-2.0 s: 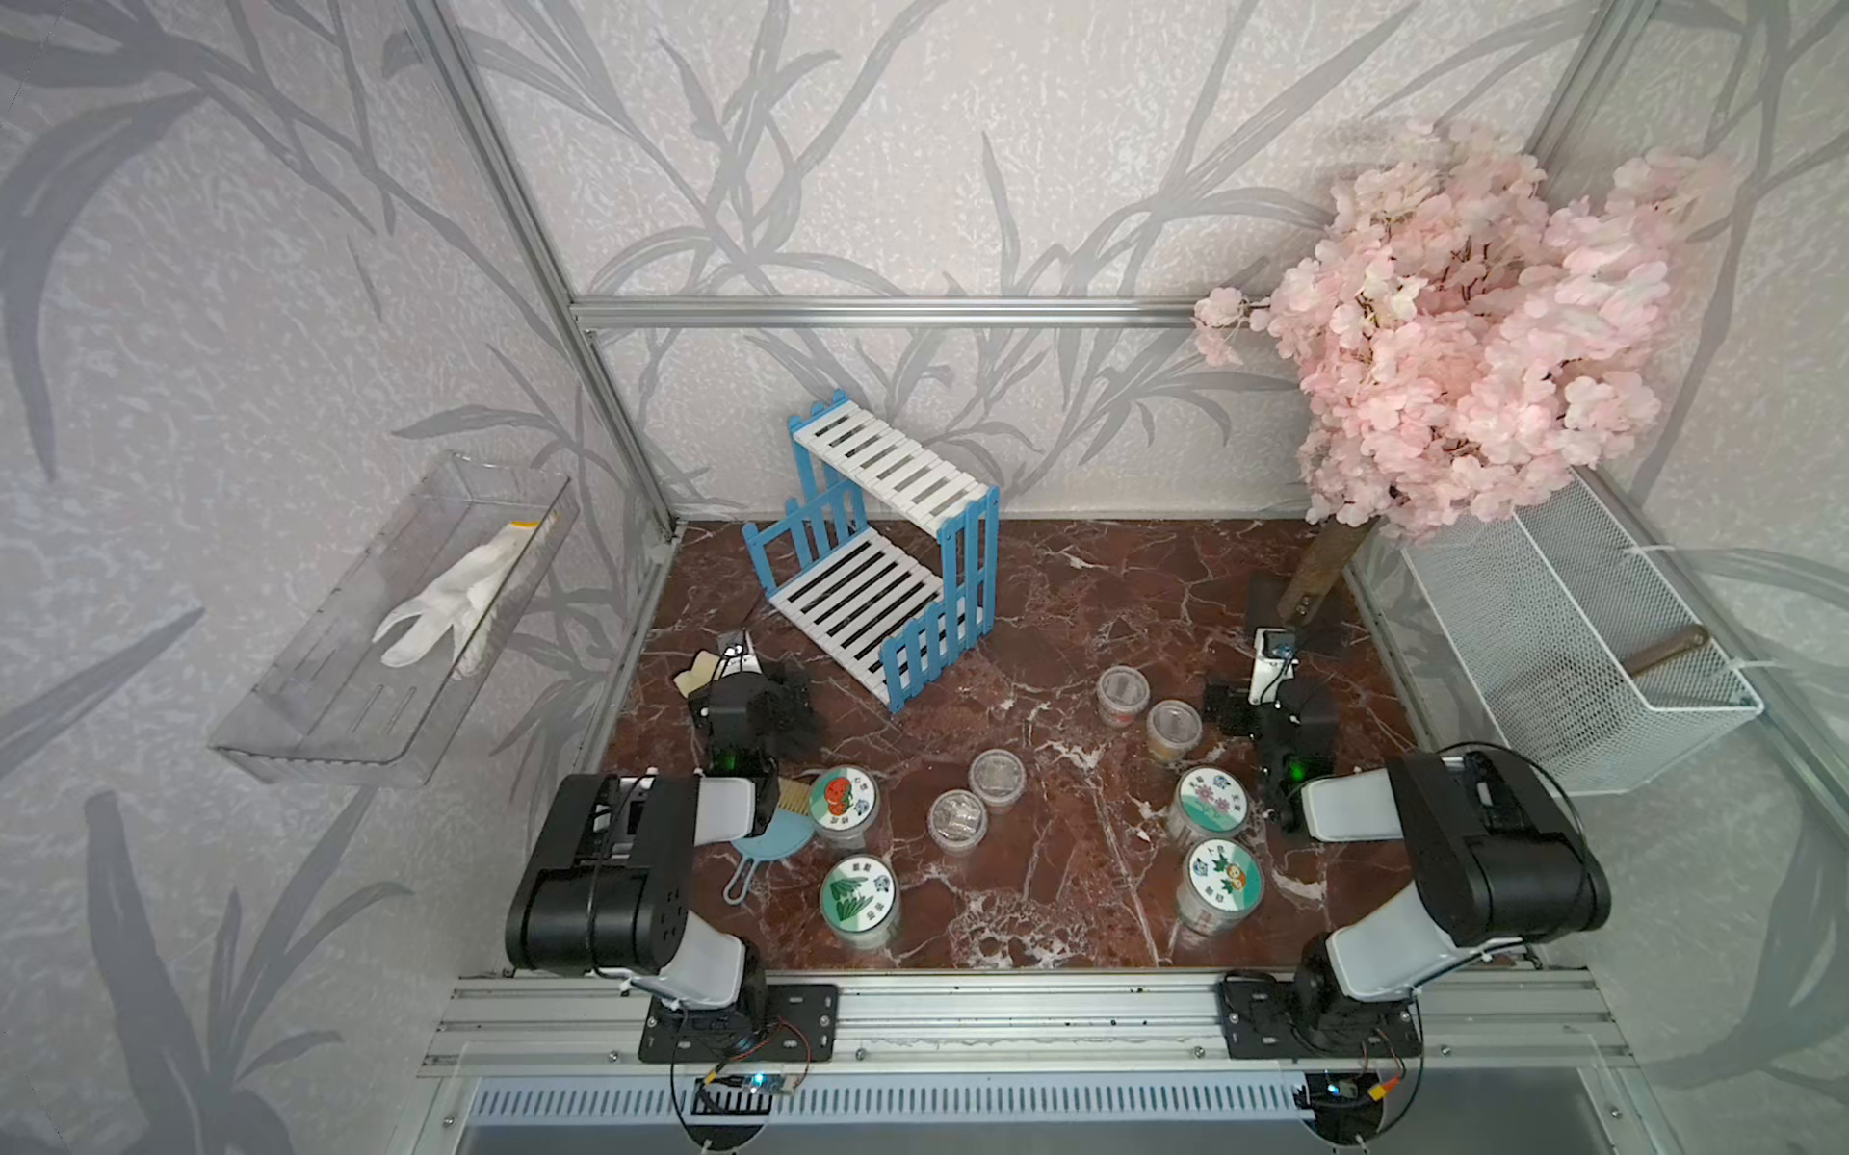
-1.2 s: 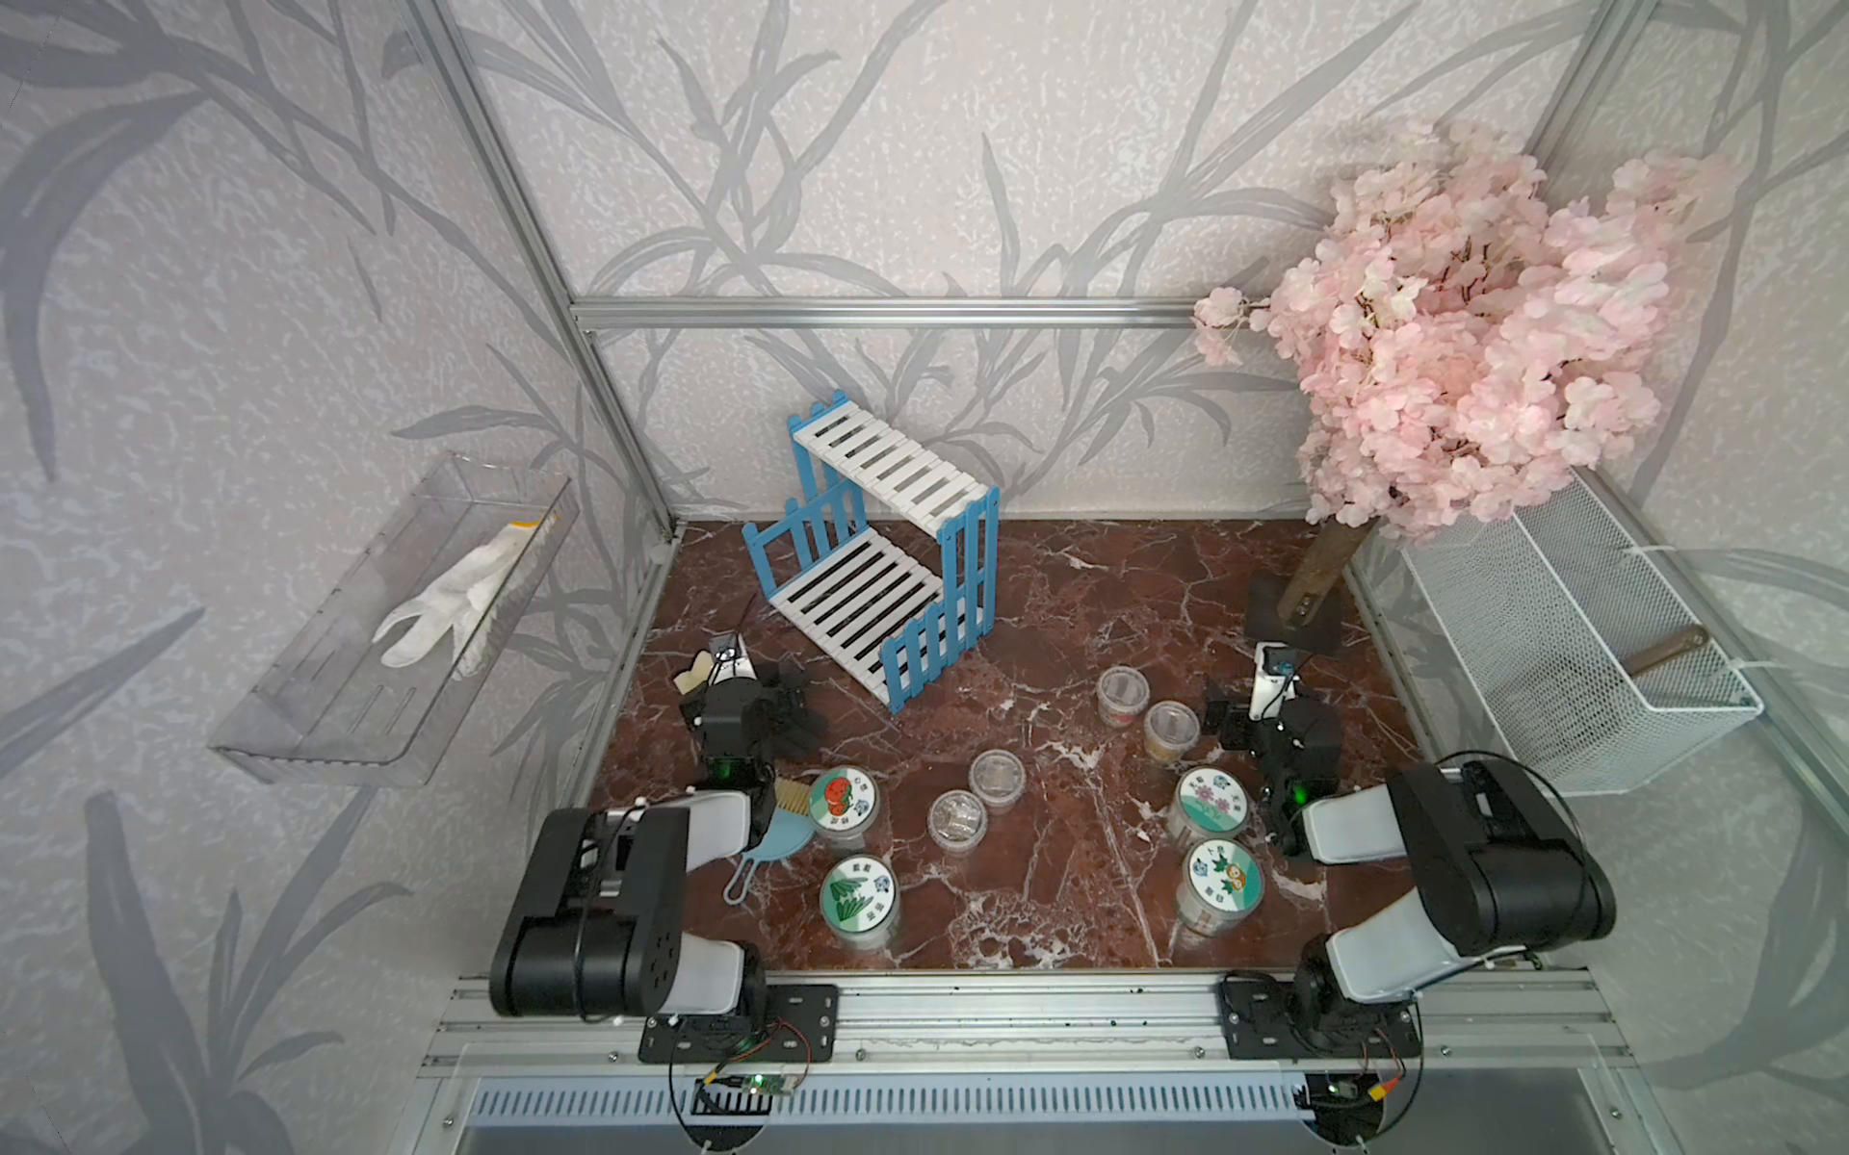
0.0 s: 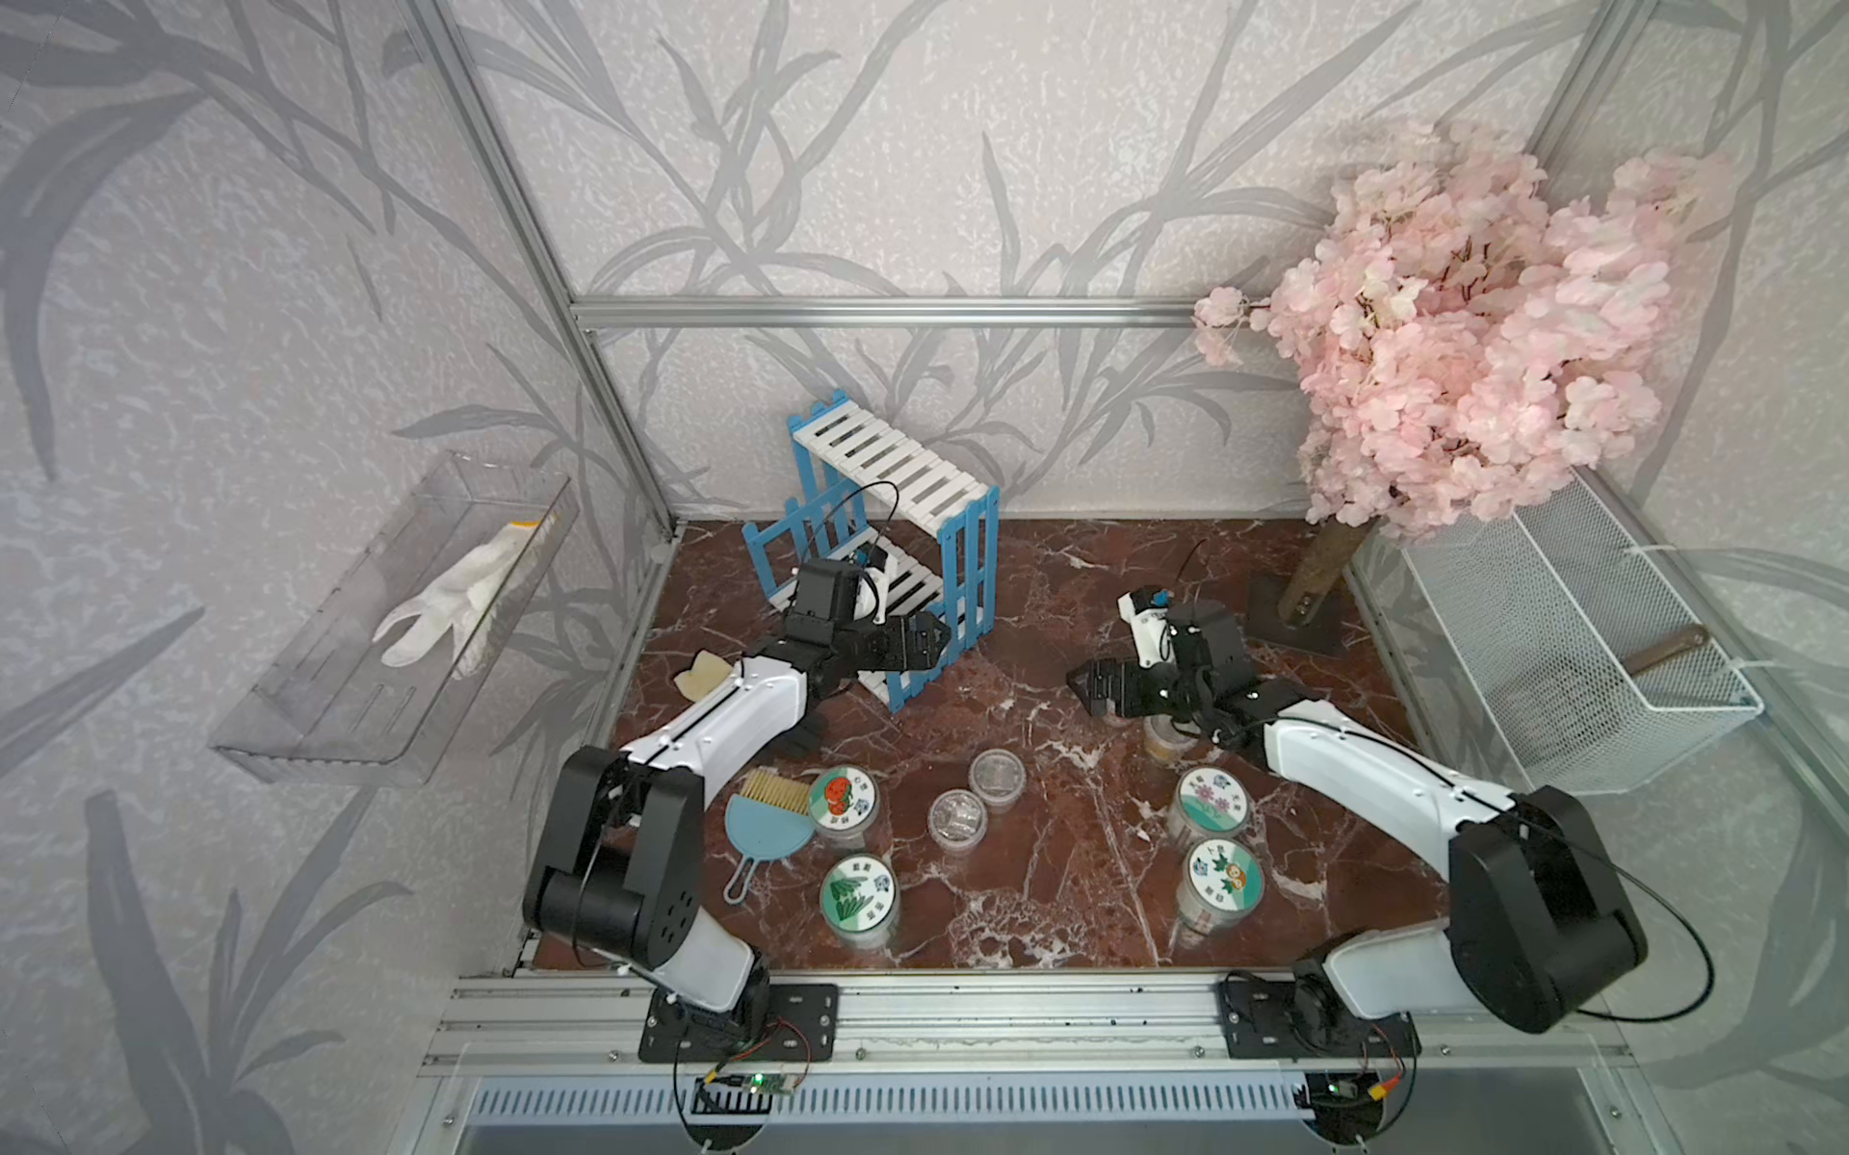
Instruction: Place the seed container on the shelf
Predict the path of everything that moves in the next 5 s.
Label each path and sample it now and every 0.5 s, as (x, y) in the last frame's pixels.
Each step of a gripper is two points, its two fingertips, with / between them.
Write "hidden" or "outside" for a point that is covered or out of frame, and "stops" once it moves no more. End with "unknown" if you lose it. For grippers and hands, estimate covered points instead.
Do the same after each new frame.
blue and white slatted shelf: (881, 554) (913, 563) (942, 575) (943, 574) (967, 572) (997, 572) stops
small clear seed container: (1121, 693) (1121, 693) (1121, 693) hidden (1121, 693) (1121, 693) (1121, 695) (1119, 706) (1111, 733) (1094, 773) (1078, 797)
clear container of yellow seeds: (1170, 731) (1170, 731) (1170, 731) (1170, 731) (1170, 731) (1170, 731) (1170, 731) (1170, 731) (1164, 747) (1150, 780) (1135, 803)
robot's left gripper: (892, 634)/(950, 635) (980, 645)/(1035, 653) (1013, 641)/(1076, 647) (791, 610)/(860, 588) (836, 609)/(888, 587) (871, 635)/(923, 619) (849, 612)/(906, 595) (860, 614)/(906, 601) (877, 622)/(916, 613) stops
robot's right gripper: (1069, 679)/(1126, 674) (1119, 655)/(1175, 669) (1101, 666)/(1153, 674) (1019, 665)/(1075, 667) (1046, 630)/(1099, 643) (1112, 629)/(1165, 644) (1138, 653)/(1185, 669) (1120, 654)/(1162, 668) (1109, 696)/(1150, 704) (1092, 752)/(1132, 757) (1086, 744)/(1130, 746)

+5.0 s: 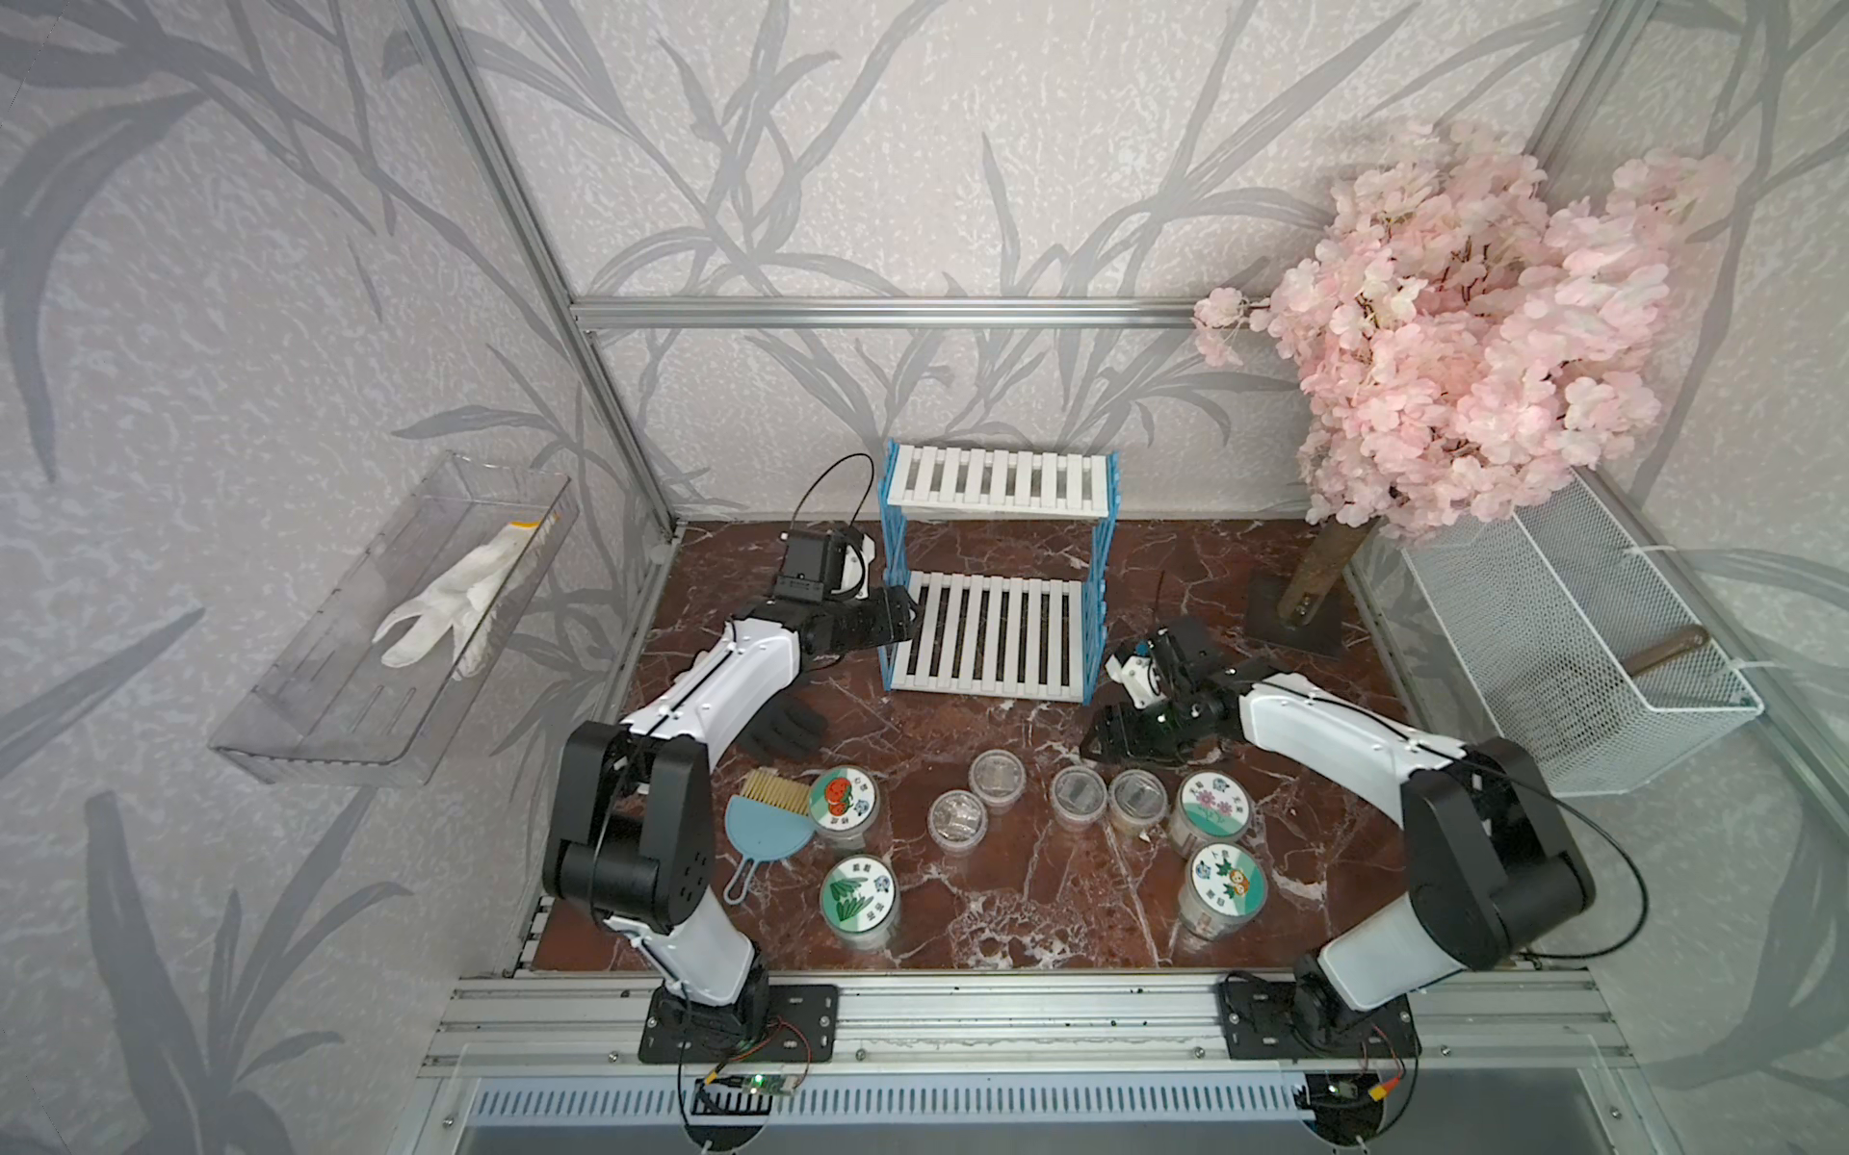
blue and white slatted shelf: (997, 572) (999, 572) (1019, 603) (1030, 627) (1031, 640) stops
robot's left gripper: (879, 623)/(923, 614) (890, 604)/(934, 594) (911, 638)/(953, 632) (922, 681)/(969, 676) (917, 701)/(972, 696) (895, 699)/(959, 697) (898, 728)/(956, 736) (891, 775)/(958, 788) (866, 763)/(938, 774) stops
robot's right gripper: (1083, 751)/(1125, 754) (1084, 611)/(1125, 624) (1091, 636)/(1124, 647) (1106, 681)/(1143, 691) (1106, 700)/(1146, 710) (1135, 690)/(1178, 694) (1017, 811)/(1049, 768) (1002, 810)/(1026, 766) (985, 790)/(1010, 744) stops

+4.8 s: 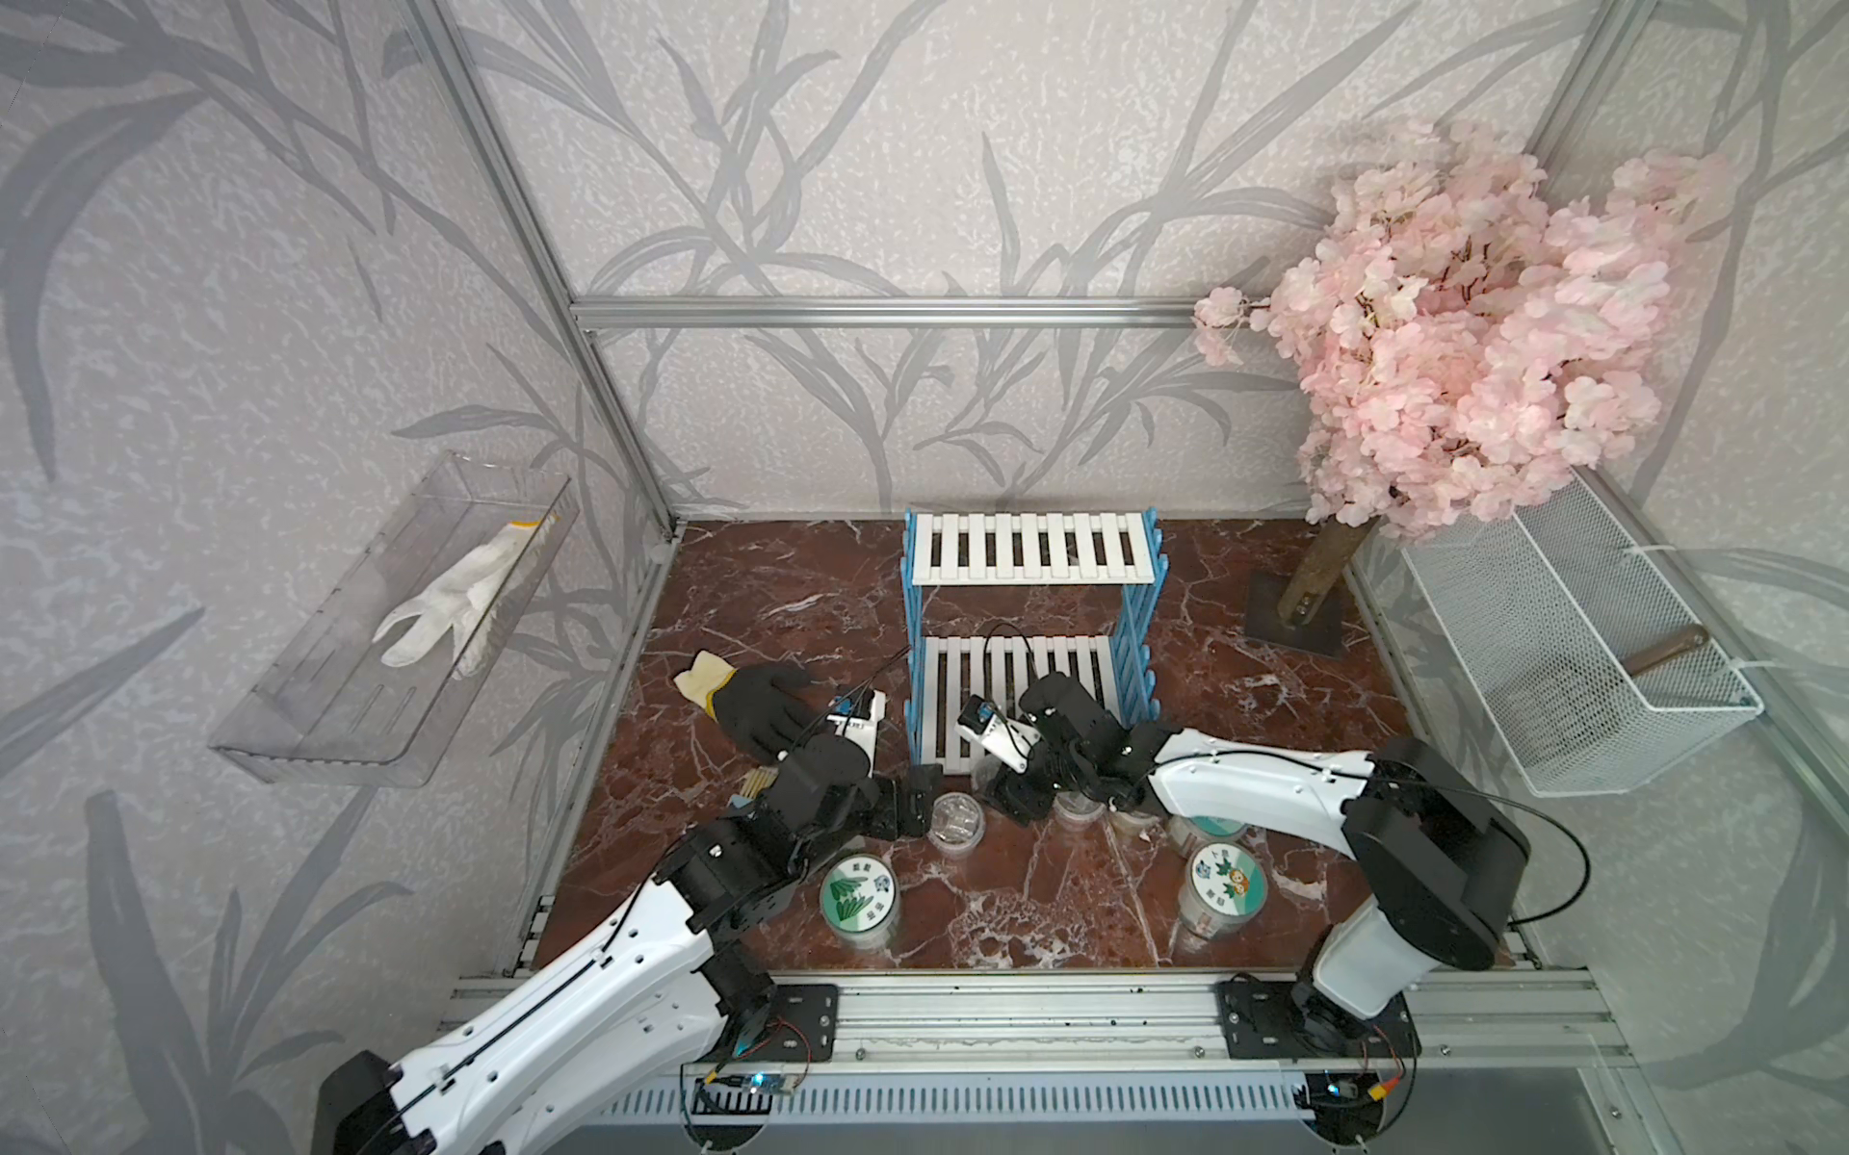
clear container of red seeds: (997, 777) (997, 777) (997, 780) (1002, 783) (1014, 746) (1015, 663) (985, 580) (950, 539) stops
robot's left gripper: (865, 759)/(940, 772) (865, 758)/(940, 772) (867, 759)/(941, 773) (870, 758)/(944, 772) (866, 734)/(942, 753) (835, 696)/(910, 695) (846, 655)/(920, 654) (837, 637)/(911, 633) (830, 626)/(904, 624) (837, 596)/(912, 606) (840, 583)/(915, 610)
robot's right gripper: (976, 799)/(1000, 751) (975, 802)/(1001, 750) (982, 813)/(1007, 762) (985, 813)/(1009, 767) (1000, 783)/(1029, 737) (1000, 685)/(1040, 641) (965, 590)/(1012, 553) (925, 539)/(972, 506) stops

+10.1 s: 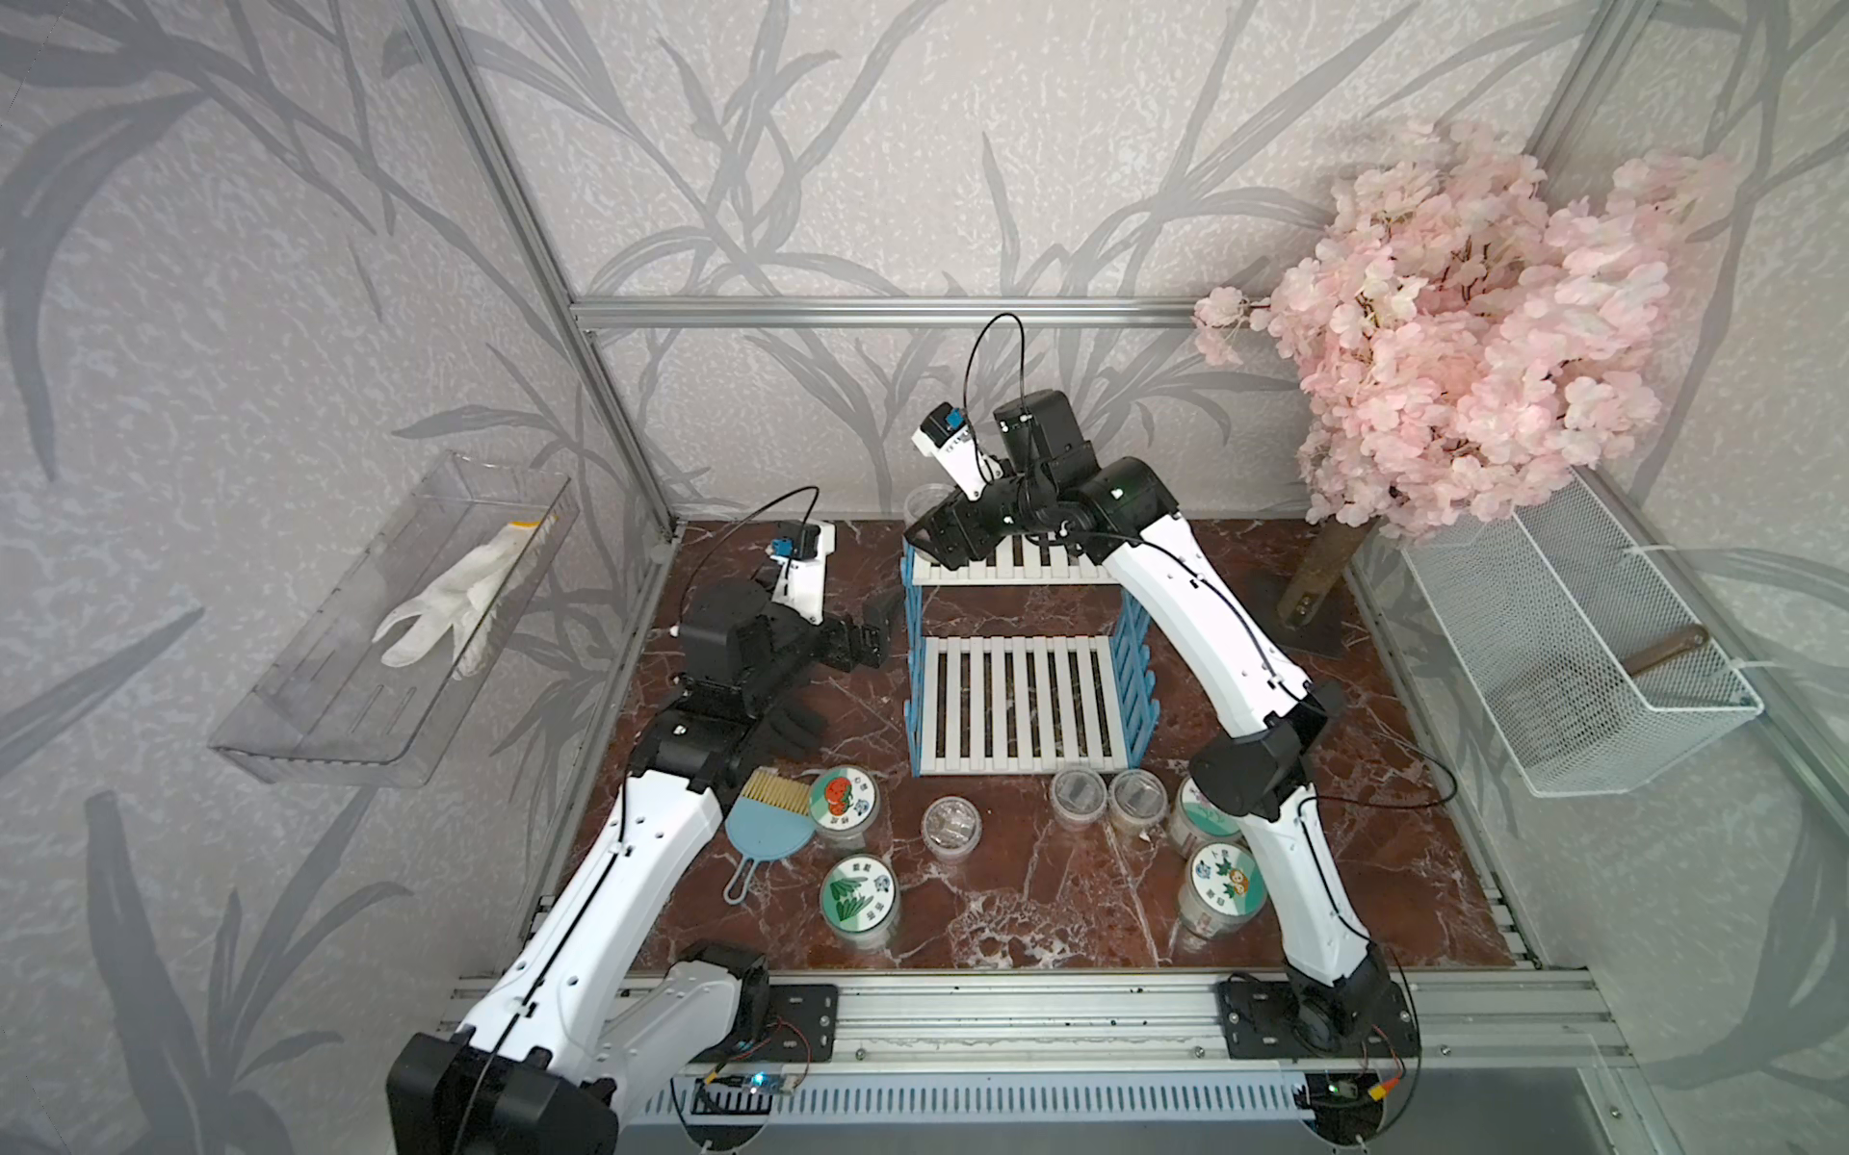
robot's left gripper: (827, 568)/(901, 591) (832, 572)/(905, 595) (843, 580)/(912, 608) (860, 596)/(924, 628) (897, 646)/(955, 692) (929, 745)/(982, 784) (915, 801)/(983, 843) (910, 808)/(979, 848) (912, 815)/(981, 852) stops
robot's right gripper: (908, 535)/(951, 496) (906, 545)/(955, 499) (921, 564)/(970, 518) (952, 593)/(1001, 542) (992, 652)/(1042, 603) (1025, 765)/(1068, 716) (1031, 801)/(1074, 753) stops

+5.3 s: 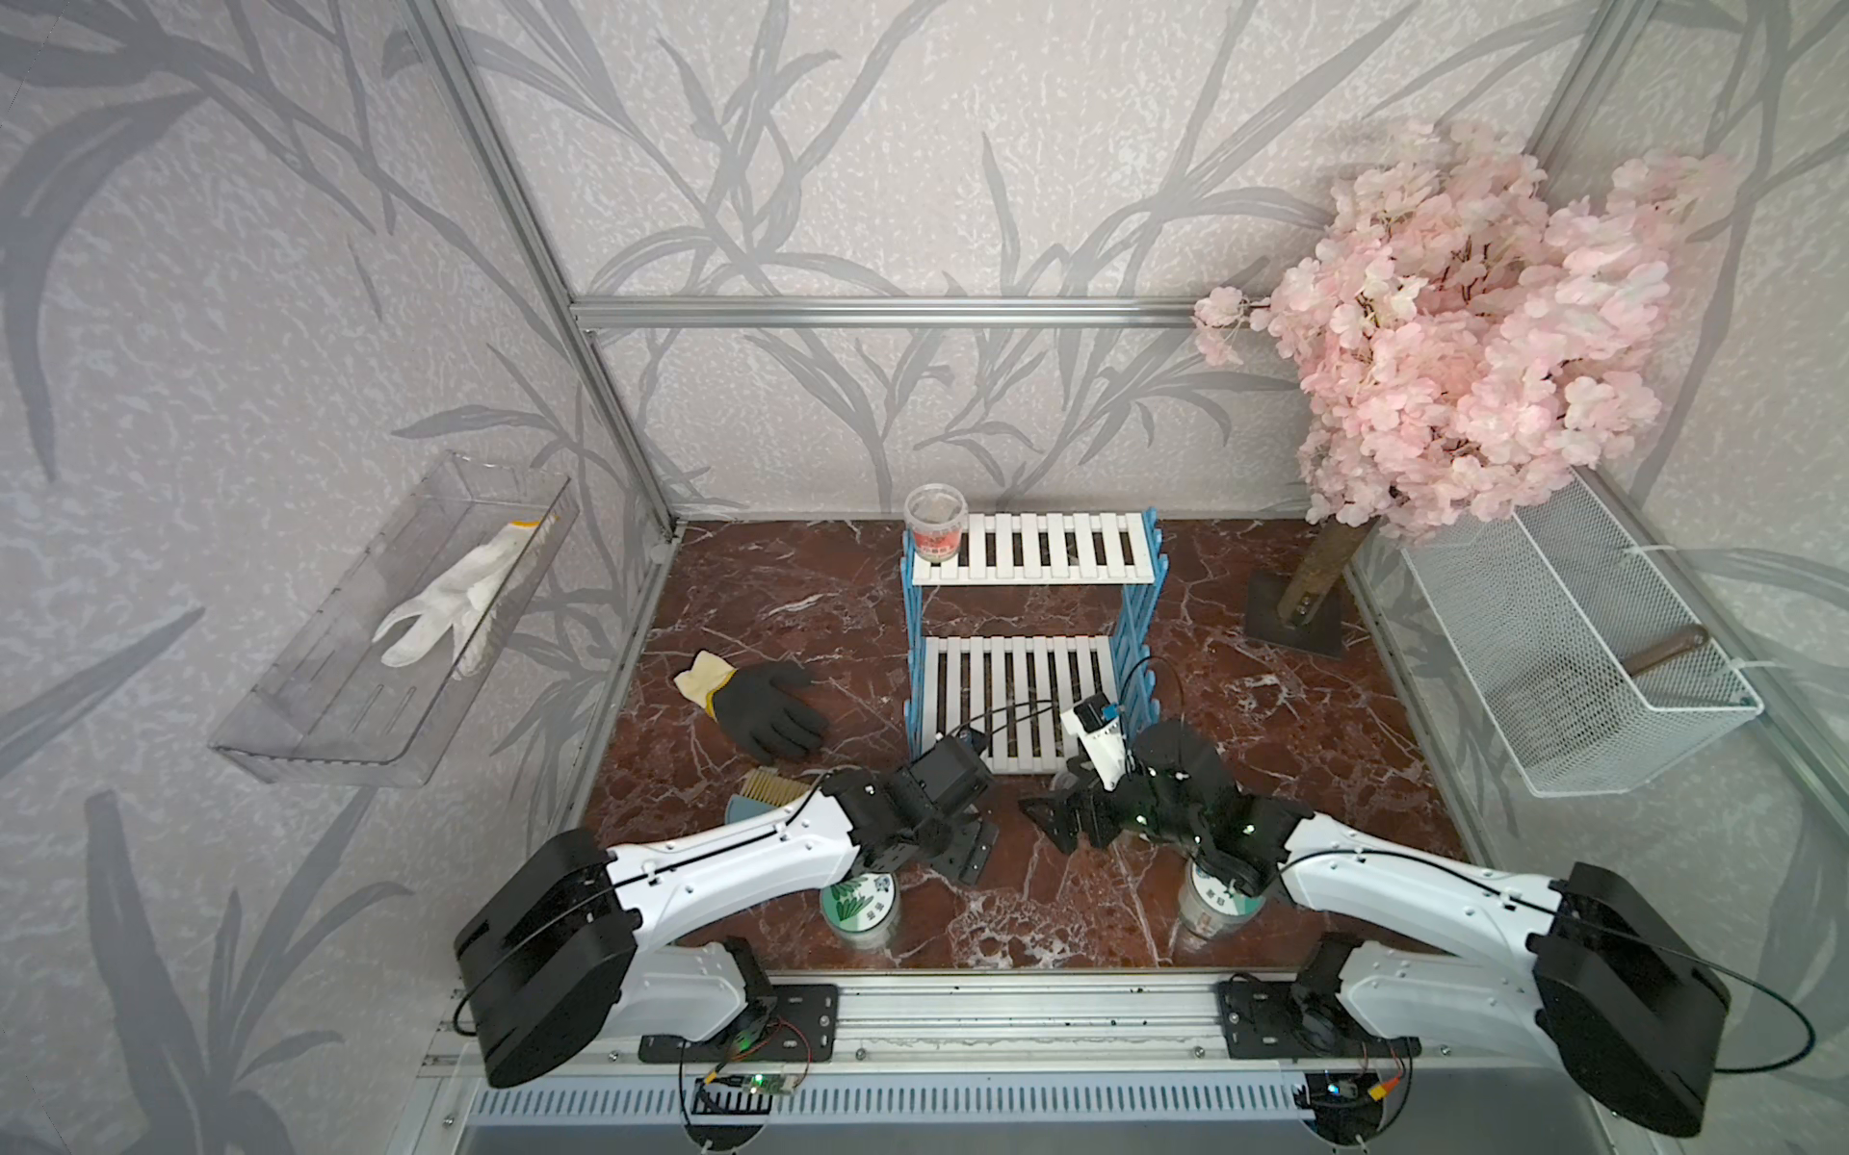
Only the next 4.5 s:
robot's left gripper: (925, 817)/(985, 849) (927, 820)/(981, 849) (934, 811)/(985, 839) (945, 735)/(991, 762) stops
robot's right gripper: (1021, 805)/(1068, 767) (1022, 808)/(1069, 770) (1036, 797)/(1084, 754) (1040, 806)/(1072, 748) (997, 793)/(1015, 730) (968, 790)/(982, 722) (955, 790)/(968, 726) stops

